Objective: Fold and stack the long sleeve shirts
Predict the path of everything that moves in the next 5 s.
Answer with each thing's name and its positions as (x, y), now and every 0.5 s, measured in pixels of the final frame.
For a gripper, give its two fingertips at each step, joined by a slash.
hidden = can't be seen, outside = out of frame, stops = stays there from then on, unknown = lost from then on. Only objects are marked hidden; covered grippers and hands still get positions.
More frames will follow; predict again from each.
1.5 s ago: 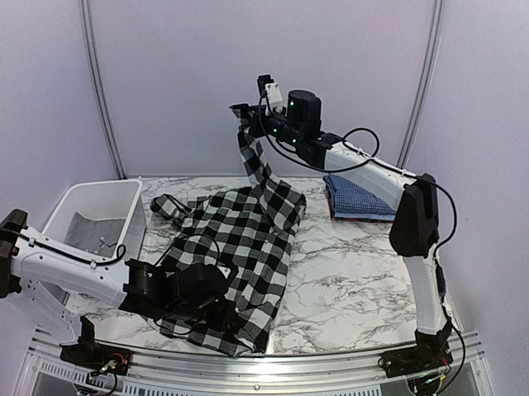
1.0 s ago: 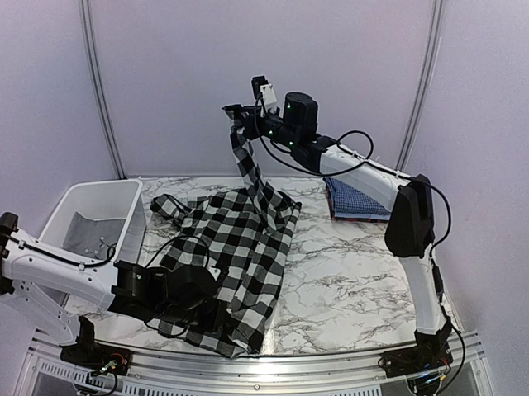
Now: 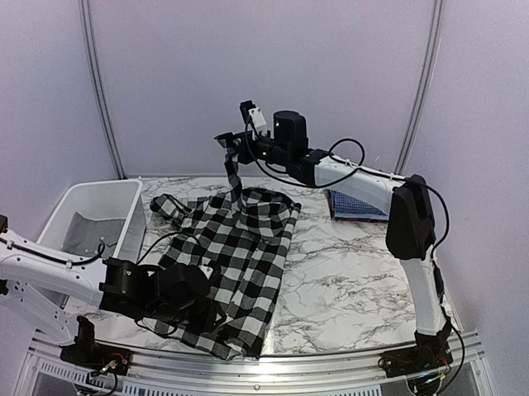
robot's left gripper: (213, 315)/(225, 319) (222, 318)/(235, 324) (226, 327)/(226, 327) (226, 333)/(226, 333) (261, 318)/(261, 318) (258, 318)/(258, 318) (259, 318)/(259, 318) (259, 319)/(259, 319) (259, 321)/(259, 321) (257, 318)/(257, 318) (247, 325)/(253, 327)
robot's right gripper: (229, 141)/(229, 141) (244, 158)/(244, 158) (265, 204)/(265, 204) (277, 219)/(277, 219) (284, 199)/(284, 199) (284, 198)/(284, 198) (279, 143)/(279, 143) (265, 108)/(265, 108) (253, 107)/(253, 107) (250, 107)/(250, 107) (243, 113)/(243, 113)

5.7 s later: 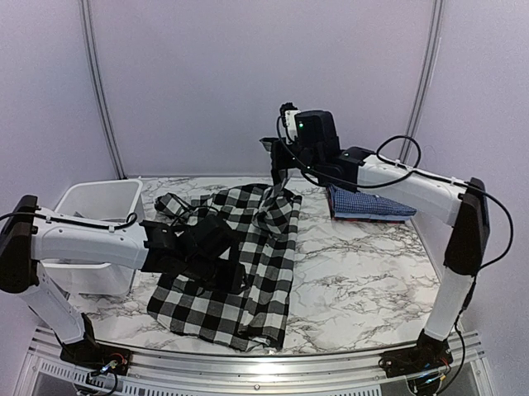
robot's left gripper: (232, 284)/(248, 286) (242, 265)/(257, 263) (250, 255)/(262, 246) (260, 242)/(266, 236) (255, 251)/(261, 246) (261, 241)/(262, 240) (250, 234)/(250, 234) (244, 236)/(250, 231) (240, 255)/(257, 251) (227, 269)/(248, 266) (212, 276)/(223, 273)
robot's right gripper: (277, 147)/(277, 147) (286, 220)/(286, 220) (284, 217)/(284, 217) (282, 214)/(282, 214) (283, 214)/(283, 214) (283, 211)/(283, 211) (273, 241)/(274, 241) (276, 248)/(293, 245) (285, 243)/(300, 239) (275, 245)/(288, 241) (244, 262)/(255, 256)

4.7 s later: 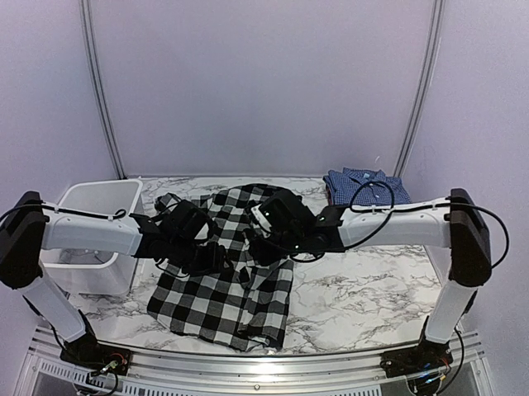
robot's left gripper: (216, 270)/(233, 268) (213, 276)/(223, 273) (215, 277)/(225, 274) (220, 282)/(229, 280) (222, 284)/(231, 281) (229, 279)/(240, 276) (236, 273)/(245, 271) (240, 271)/(247, 270) (243, 267)/(248, 267) (243, 269)/(248, 269) (240, 273)/(245, 273)
robot's right gripper: (251, 251)/(264, 245) (244, 265)/(255, 258) (242, 272)/(251, 266) (242, 272)/(251, 267) (250, 274)/(252, 272) (255, 272)/(255, 272) stops

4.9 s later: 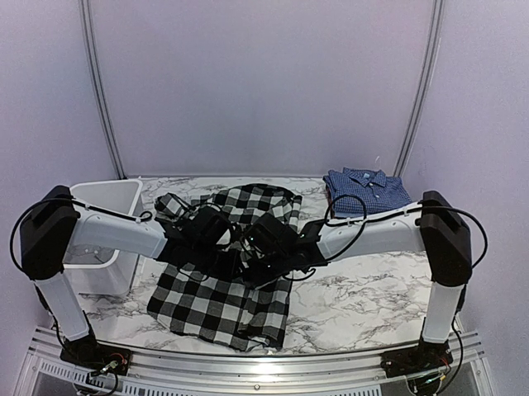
robot's left gripper: (240, 273)/(245, 273) (242, 277)/(247, 277) (242, 279)/(242, 279) (239, 276)/(239, 276) (231, 281)/(231, 281) (225, 282)/(229, 282) (225, 280)/(231, 280) (232, 279)/(240, 278) (236, 282)/(247, 281) (233, 284)/(245, 283) (243, 281)/(244, 281)
robot's right gripper: (257, 271)/(257, 271) (256, 270)/(256, 270) (259, 270)/(259, 270) (256, 265)/(261, 264) (254, 264)/(267, 262) (254, 271)/(265, 269) (251, 277)/(264, 273) stops

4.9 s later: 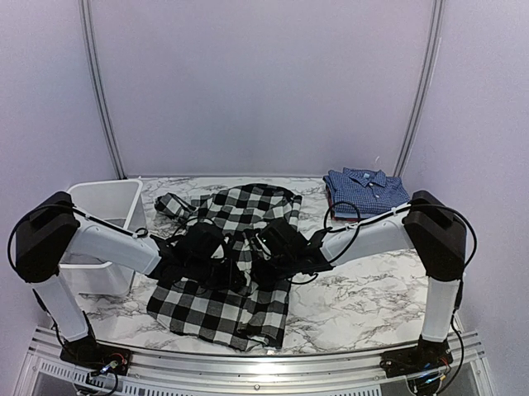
black and white plaid shirt: (230, 264) (228, 264) (227, 264) (226, 264) (226, 264) (226, 264) (226, 264) (226, 264) (226, 264) (240, 265) (249, 266)
robot's left gripper: (241, 283)/(246, 282) (236, 278)/(236, 278) (223, 277)/(230, 276) (221, 276)/(233, 275) (235, 275)/(235, 275) (256, 268)/(256, 268) (253, 302)/(262, 309) (236, 285)/(246, 287) (226, 292)/(234, 293) (261, 298)/(268, 298) (254, 263)/(263, 262)
robot's right gripper: (251, 277)/(263, 273) (251, 277)/(263, 273) (251, 277)/(262, 273) (251, 277)/(262, 273) (252, 273)/(264, 269) (265, 223)/(286, 221) (275, 225)/(297, 223) (270, 269)/(279, 266) (273, 299)/(282, 295) (300, 277)/(310, 275) (304, 268)/(315, 264)

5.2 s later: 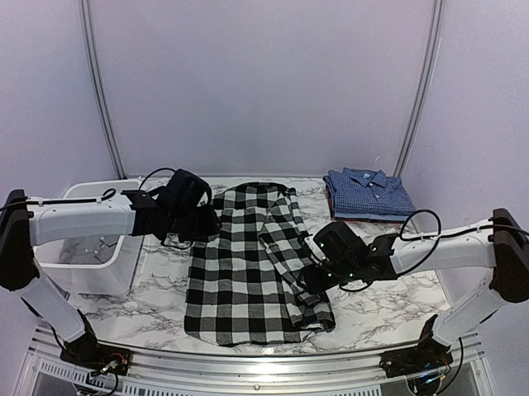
robot's left gripper: (211, 229)/(222, 226) (169, 209)/(184, 204) (151, 213)/(171, 207) (168, 213)/(168, 213) (224, 214)/(224, 214) (249, 232)/(249, 232) (246, 249)/(258, 252) (221, 239)/(235, 239) (213, 236)/(227, 235) (191, 256)/(206, 254) (173, 307)/(188, 304)
robot's right gripper: (298, 281)/(309, 277) (301, 296)/(313, 292) (300, 295)/(314, 290) (298, 274)/(313, 269) (305, 260)/(320, 257) (306, 252)/(321, 249) (298, 246)/(315, 243) (292, 254)/(310, 248) (288, 275)/(304, 264) (290, 281)/(301, 273) (291, 269)/(291, 269)

